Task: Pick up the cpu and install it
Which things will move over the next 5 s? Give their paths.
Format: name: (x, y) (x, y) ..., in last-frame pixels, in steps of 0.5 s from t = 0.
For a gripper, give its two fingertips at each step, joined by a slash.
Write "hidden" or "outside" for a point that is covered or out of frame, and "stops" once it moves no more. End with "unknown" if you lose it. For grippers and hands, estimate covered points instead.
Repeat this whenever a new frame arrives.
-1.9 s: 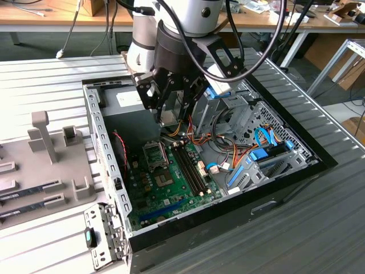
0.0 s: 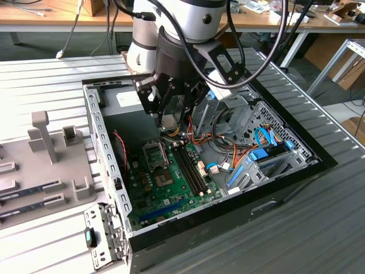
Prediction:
square silver CPU chip: (169, 122) (169, 123) (169, 123) (169, 124) (169, 125) (169, 126) (169, 126) stops
gripper: (177, 121)/(159, 124) (176, 122)/(159, 125) (176, 123)/(159, 126) (177, 123)/(159, 127) (177, 124)/(159, 127) (176, 125)/(159, 128) (176, 126)/(159, 129) (176, 126)/(159, 130) stops

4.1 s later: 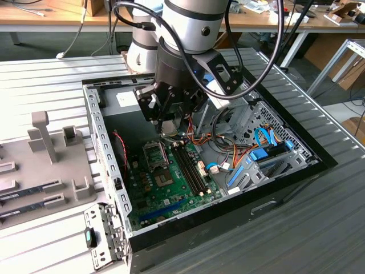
square silver CPU chip: (169, 128) (169, 129) (169, 129) (169, 130) (169, 131) (169, 132) (169, 132) (169, 133) stops
gripper: (176, 127)/(159, 131) (176, 128)/(159, 131) (176, 129)/(159, 133) (176, 130)/(159, 133) (176, 130)/(159, 134) (176, 131)/(159, 135) (176, 132)/(159, 135) (176, 132)/(159, 136) stops

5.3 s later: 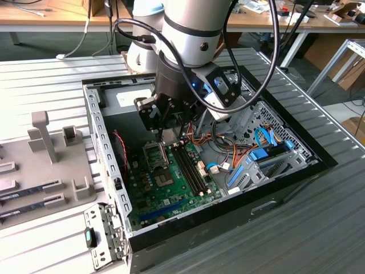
square silver CPU chip: (169, 136) (169, 137) (169, 137) (169, 138) (169, 139) (169, 140) (170, 141) (170, 142) (170, 143) (170, 145) (170, 147)
gripper: (176, 135)/(159, 139) (176, 136)/(159, 140) (177, 137)/(159, 141) (177, 137)/(159, 141) (177, 138)/(159, 142) (177, 139)/(159, 143) (176, 141)/(159, 144) (176, 142)/(159, 145) (176, 143)/(159, 147) (177, 144)/(160, 148) (177, 148)/(160, 152)

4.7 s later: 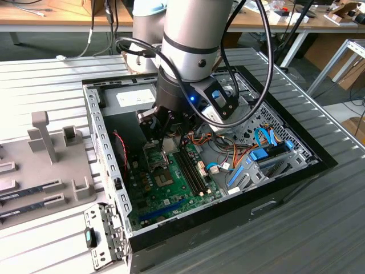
square silver CPU chip: (170, 145) (170, 148) (170, 150) (170, 152) (170, 154) (170, 155) (170, 156) (170, 157) stops
gripper: (177, 144)/(160, 148) (177, 149)/(160, 153) (177, 151)/(160, 155) (177, 151)/(160, 156) (177, 153)/(160, 157) (177, 154)/(160, 158) (177, 155)/(161, 159) (177, 156)/(161, 160) stops

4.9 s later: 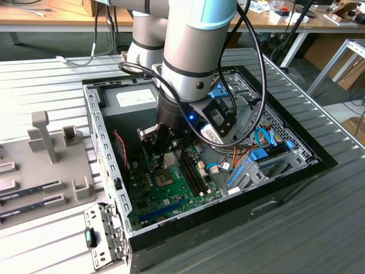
square silver CPU chip: (171, 159) (171, 160) (171, 161) (171, 162) (171, 163) (171, 164) (171, 165) (171, 166) stops
gripper: (177, 158)/(161, 163) (178, 159)/(161, 164) (178, 160)/(161, 165) (178, 161)/(161, 166) (178, 162)/(161, 166) (178, 163)/(162, 167) (178, 164)/(162, 168) (178, 165)/(162, 169) (178, 166)/(162, 170) stops

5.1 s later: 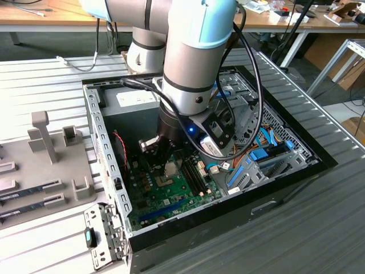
square silver CPU chip: (171, 169) (172, 168) (173, 166) (176, 165) (179, 164) (181, 163) (183, 162) stops
gripper: (178, 168)/(162, 172) (179, 166)/(163, 170) (181, 164)/(165, 169) (183, 163)/(168, 167) (186, 162)/(171, 166) (188, 161)/(172, 166) (189, 161)/(174, 165) (191, 160)/(176, 164) stops

